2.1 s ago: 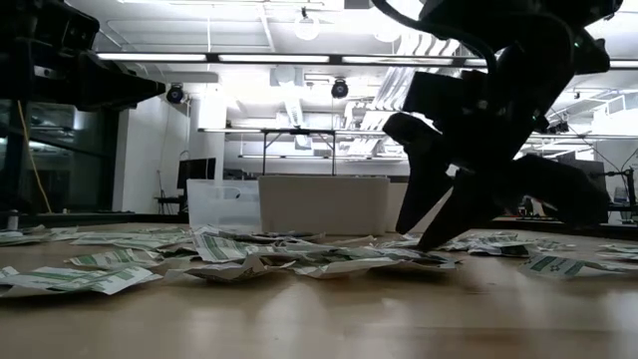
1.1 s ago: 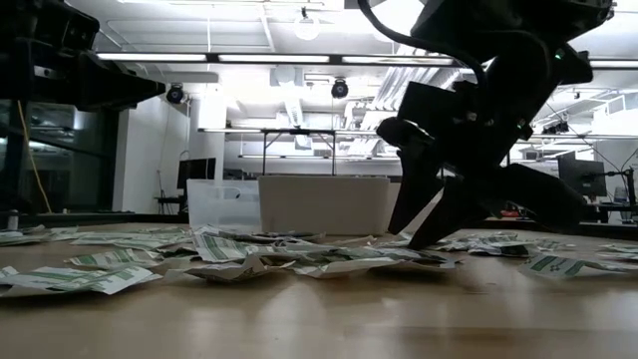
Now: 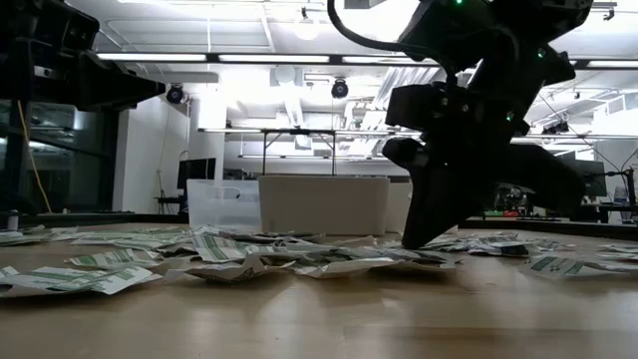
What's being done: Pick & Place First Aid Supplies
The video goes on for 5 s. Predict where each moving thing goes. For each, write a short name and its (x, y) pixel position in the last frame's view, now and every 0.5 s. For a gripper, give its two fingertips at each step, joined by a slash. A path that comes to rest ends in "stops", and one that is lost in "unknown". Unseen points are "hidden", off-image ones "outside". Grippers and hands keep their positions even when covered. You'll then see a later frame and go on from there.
white and green bandage packet: (424, 242) (419, 222) (407, 205) (386, 182) (352, 153) (330, 159) (321, 183) hidden hidden hidden hidden
robot's right gripper: (421, 259)/(421, 259) (404, 200)/(404, 200) (399, 192)/(399, 192) (373, 149)/(373, 149) (339, 131)/(339, 131) (321, 149)/(321, 149) (316, 173)/(316, 173) (322, 182)/(324, 178) (386, 171)/(395, 176) (451, 198)/(465, 208) (461, 207)/(479, 219)

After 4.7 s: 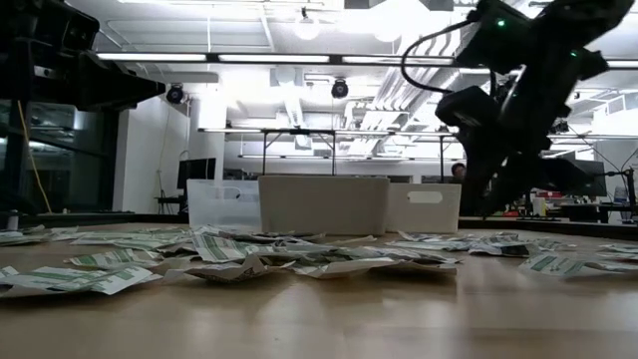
white and green bandage packet: (431, 242) (431, 242) (431, 242) (431, 242) (429, 241) (405, 232) (371, 197) (342, 149) (329, 146) (340, 167) hidden
robot's right gripper: (463, 206)/(479, 216) (463, 213)/(481, 224) (457, 229)/(476, 240) (453, 228)/(470, 239) (458, 232)/(460, 234) (442, 221)/(442, 221) (402, 182)/(402, 182) (371, 138)/(371, 138) (358, 132)/(358, 132) (363, 149)/(363, 149) (347, 171)/(347, 171)

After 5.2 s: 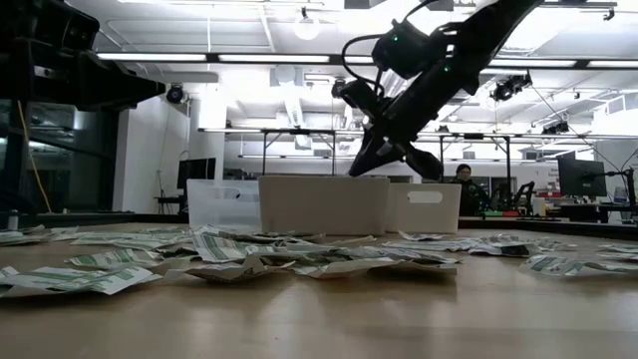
beige plastic bin: (324, 205) (324, 205) (386, 204) (403, 204) (403, 204) (403, 204) (370, 204) (359, 204) (348, 204) (320, 204) (313, 204)
cream plastic bin: (414, 208) (414, 208) (432, 208) hidden hidden hidden (432, 208) stops
robot's right gripper: (349, 173)/(349, 173) (352, 175)/(363, 184) (442, 167)/(454, 176) (424, 152)/(436, 160) (525, 158)/(531, 162) (502, 205)/(499, 203) (446, 203)/(447, 202) (441, 193)/(447, 200) (392, 196)/(397, 205) (350, 190)/(355, 191) (319, 149)/(320, 151)

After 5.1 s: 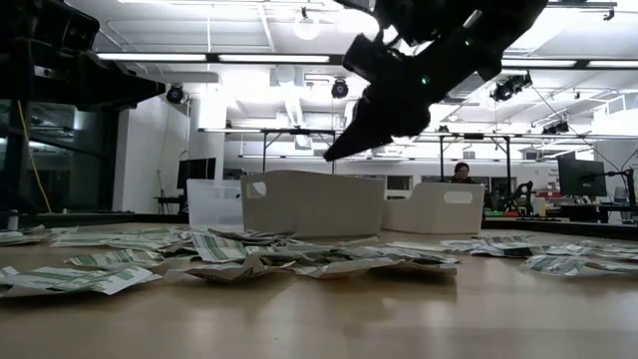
white and green bandage packet: (503, 241) (503, 241) (503, 241) (503, 241) (503, 241) (503, 241) (503, 241) (500, 239) (472, 211) (394, 128) (316, 134)
robot's right gripper: (324, 157)/(325, 155) (423, 193)/(430, 198) (515, 217)/(528, 224) (502, 230)/(515, 239) (508, 231)/(519, 241) (506, 232)/(515, 240) (507, 235)/(513, 241) (508, 240)/(508, 240) (485, 187)/(485, 188) (413, 103)/(413, 103) (336, 115)/(336, 115)

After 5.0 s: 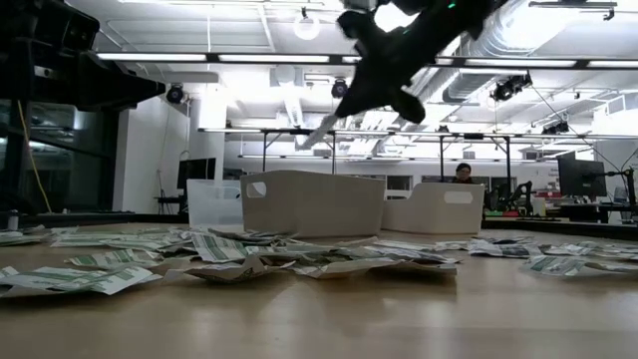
white and green bandage packet: (316, 134) (320, 169) hidden hidden hidden hidden hidden hidden hidden hidden hidden
small dark sachet: (500, 239) (500, 239) (500, 239) (500, 239) (500, 239) (500, 239) (500, 239) (500, 239) (494, 235) (431, 153) hidden
robot's right gripper: (336, 115)/(336, 115) (331, 151)/(331, 151) (337, 155)/(347, 162) (424, 161)/(437, 165) (473, 208)/(486, 209) (491, 239)/(508, 239) (492, 251)/(509, 252) (495, 248)/(506, 248) (494, 245)/(494, 245) (430, 158)/(430, 159) (426, 177)/(427, 177)

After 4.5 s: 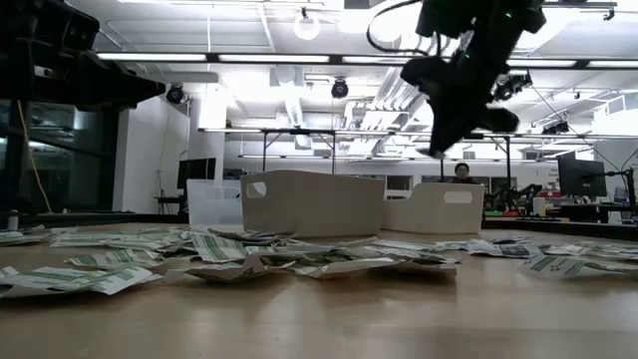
small white packet: (512, 240) (512, 240) (512, 240) (512, 240) (512, 240) (512, 240) (512, 240) (512, 240) (509, 240) (489, 224) (459, 196)
robot's right gripper: (430, 158)/(430, 159) (426, 177)/(427, 177) (429, 191)/(430, 191) (426, 188)/(438, 190) (462, 156)/(466, 158) (516, 187)/(507, 188) (536, 232)/(515, 227) (537, 239)/(515, 232) (534, 244)/(511, 237) (525, 242)/(519, 240) (509, 223)/(509, 223)

